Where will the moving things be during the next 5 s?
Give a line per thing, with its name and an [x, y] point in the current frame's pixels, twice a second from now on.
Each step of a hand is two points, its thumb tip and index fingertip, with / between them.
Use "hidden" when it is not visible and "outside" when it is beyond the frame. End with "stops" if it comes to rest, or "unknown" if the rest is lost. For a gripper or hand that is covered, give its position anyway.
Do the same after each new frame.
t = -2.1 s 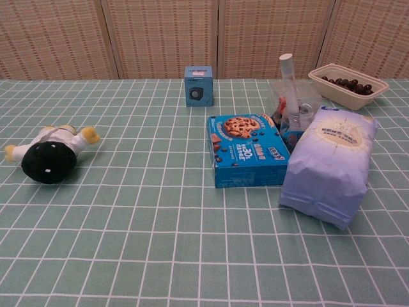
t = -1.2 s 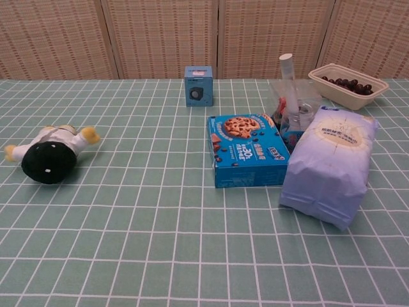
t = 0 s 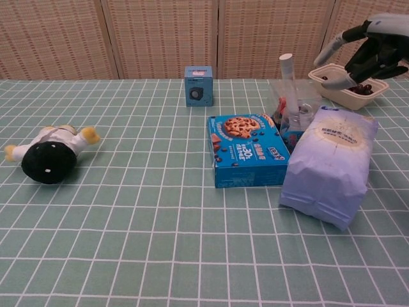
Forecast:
clear test tube with white cap: [292, 100] [292, 100] [292, 100] [294, 93] [300, 77] [303, 42] [291, 16] [304, 36] [305, 36] [310, 30] [321, 37]
right robot hand: [323, 84]/[316, 64] [299, 94]/[295, 76] [288, 99]/[287, 85] [288, 92]/[288, 83] [295, 78]/[293, 72] [305, 26]/[302, 15] outside [309, 14]/[304, 8] [311, 21]/[305, 12] [319, 14]/[313, 8] [328, 21]/[322, 12]

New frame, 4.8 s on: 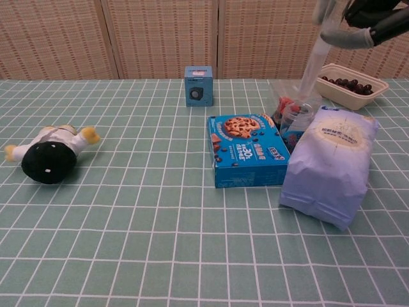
clear test tube with white cap: [323, 42] [318, 28] [332, 43] [329, 42] [329, 46] [333, 46] [336, 36] [326, 49] [321, 61] [309, 68] [300, 82]
right robot hand: [322, 35]/[316, 20] [336, 0]/[330, 0] [343, 17]/[335, 5] [343, 9]/[338, 0] [345, 14]/[340, 3] [343, 25]/[336, 12] [346, 15]/[341, 3] [329, 35]/[325, 24] [322, 50]/[319, 40] [305, 65]/[302, 57] [294, 80]/[292, 72]

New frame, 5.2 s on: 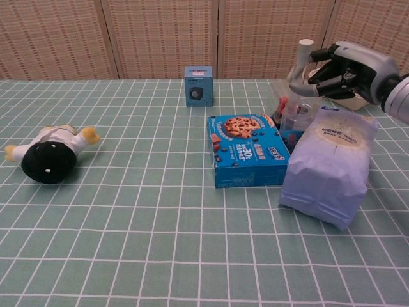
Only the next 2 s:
clear test tube with white cap: [297, 89] [294, 100] stops
right robot hand: [291, 86]/[289, 78] [289, 97]/[284, 73] [302, 85]/[294, 49] [389, 100]/[371, 11] outside

